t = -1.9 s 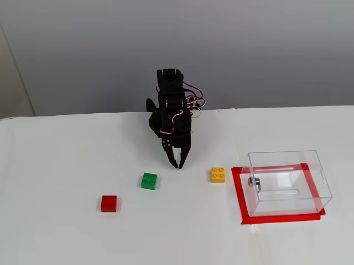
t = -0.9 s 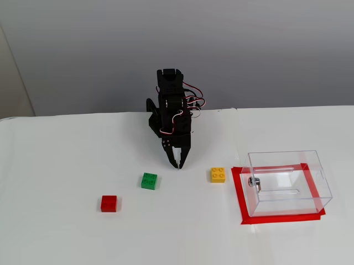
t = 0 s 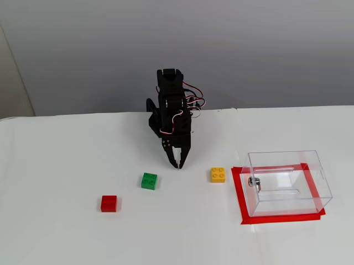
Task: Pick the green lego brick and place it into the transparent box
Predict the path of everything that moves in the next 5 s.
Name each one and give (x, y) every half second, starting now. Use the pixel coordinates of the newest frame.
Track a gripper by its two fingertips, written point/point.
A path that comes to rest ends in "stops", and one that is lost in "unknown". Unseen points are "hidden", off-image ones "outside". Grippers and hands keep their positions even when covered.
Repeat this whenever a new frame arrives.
black gripper: (177, 168)/(180, 168) (177, 168)/(180, 168) (177, 168)/(180, 168) (177, 167)/(181, 168) (175, 163)/(178, 164) (161, 160)/(164, 161) (151, 171)/(154, 173) (137, 168)/(159, 174) (136, 174)/(162, 180) (134, 177)/(161, 184) (139, 181)/(160, 186)

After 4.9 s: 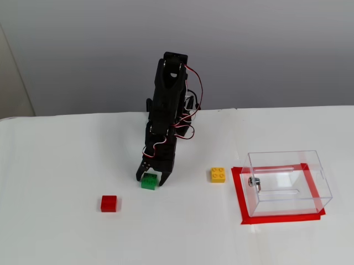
green lego brick: (149, 181) (151, 184) (148, 178) (166, 162) (197, 152) (232, 150) (261, 152) (279, 160) (287, 163) (291, 186) (296, 202)
black gripper: (138, 181)/(160, 185) (143, 184)/(159, 187) (139, 179)/(157, 182) (156, 165)/(176, 166) (187, 159)/(206, 155) (223, 158)/(239, 150) (254, 162)/(266, 151) (273, 170)/(283, 158) (281, 172)/(290, 160) (278, 175)/(291, 159) (282, 171)/(291, 159)

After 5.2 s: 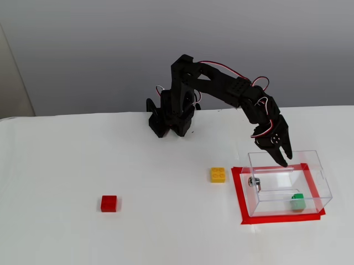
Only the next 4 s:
black gripper: (286, 167)/(291, 159) (272, 158)/(275, 156) (227, 161)/(231, 160) (194, 162)/(197, 161) (181, 162)/(185, 162) (179, 172)/(183, 172) (178, 174)/(182, 174) (178, 170)/(182, 171) (178, 167)/(182, 168)

